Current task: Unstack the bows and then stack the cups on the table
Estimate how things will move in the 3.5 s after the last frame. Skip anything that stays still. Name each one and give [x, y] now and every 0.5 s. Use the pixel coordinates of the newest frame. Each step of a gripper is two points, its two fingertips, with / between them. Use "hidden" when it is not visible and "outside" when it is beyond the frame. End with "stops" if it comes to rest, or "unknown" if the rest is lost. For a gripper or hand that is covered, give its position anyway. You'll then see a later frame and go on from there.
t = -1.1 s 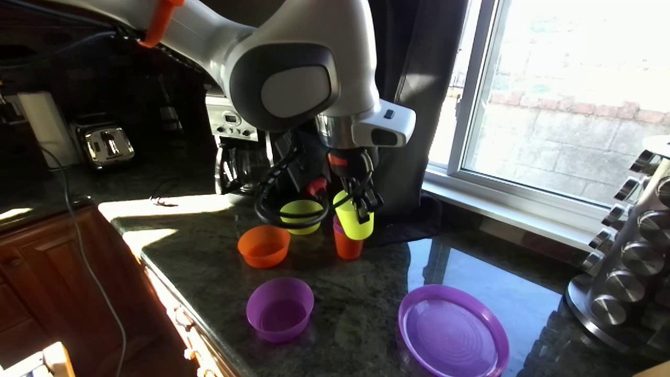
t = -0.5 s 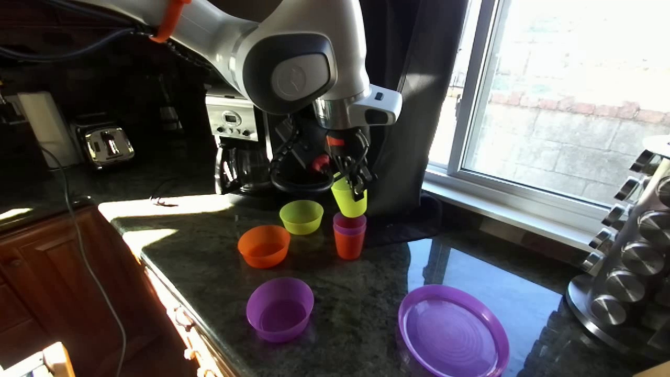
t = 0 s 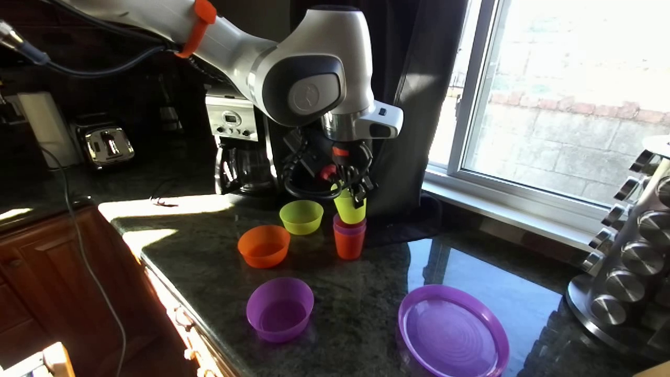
lime green cup: [350, 202] [346, 207] [349, 224] stops
gripper: [359, 206]/[358, 205] [355, 213]/[354, 212] [357, 221]/[349, 211] [364, 219]/[344, 198] [345, 202]/[324, 181] [317, 189]/[298, 166] [302, 184]/[285, 160] [297, 184]/[281, 159]

